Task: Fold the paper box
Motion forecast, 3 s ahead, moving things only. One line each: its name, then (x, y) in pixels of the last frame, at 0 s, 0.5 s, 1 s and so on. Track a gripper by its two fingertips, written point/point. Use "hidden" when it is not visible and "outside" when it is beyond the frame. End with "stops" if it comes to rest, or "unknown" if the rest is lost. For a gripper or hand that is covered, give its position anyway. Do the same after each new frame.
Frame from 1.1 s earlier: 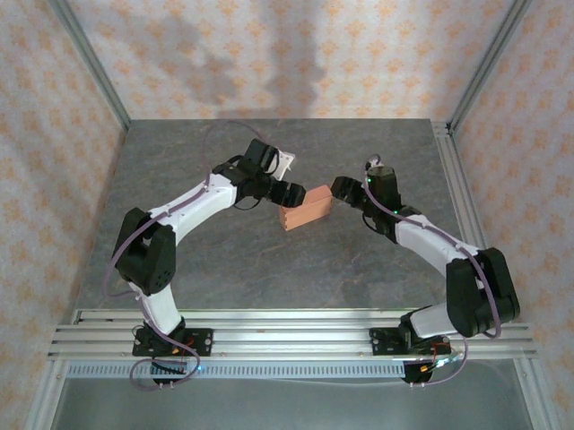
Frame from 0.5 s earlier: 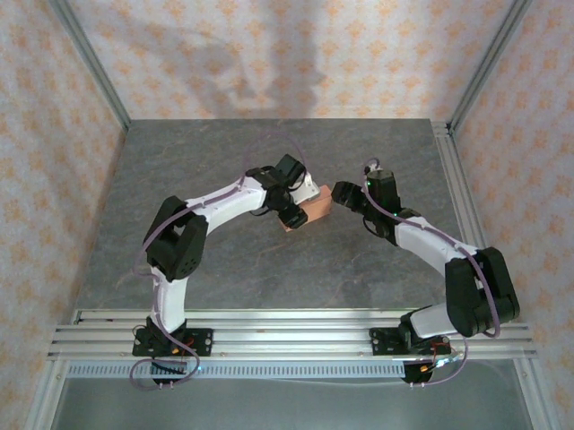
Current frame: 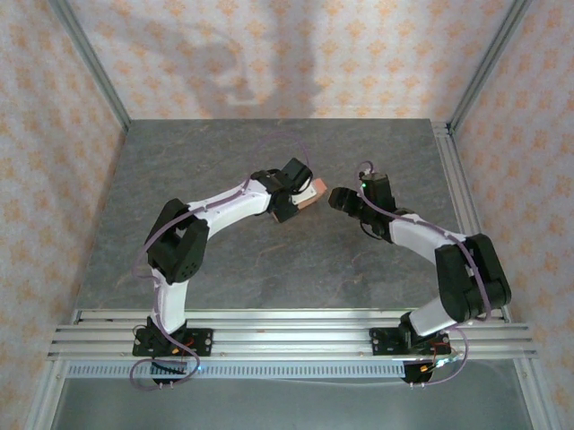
orange paper box: (298, 199) (277, 191) stops
robot's left gripper: (281, 200)/(288, 210) (257, 189)/(263, 201) (254, 186)/(271, 211) (217, 176)/(248, 187) (160, 202)/(193, 199) (162, 204)/(194, 198) (174, 200)/(205, 197)
robot's right gripper: (334, 196)/(352, 203) (332, 197)/(350, 203) (332, 197)/(350, 203) (341, 184)/(368, 189) (380, 196)/(412, 200) (394, 200)/(423, 209) (389, 194)/(418, 202)

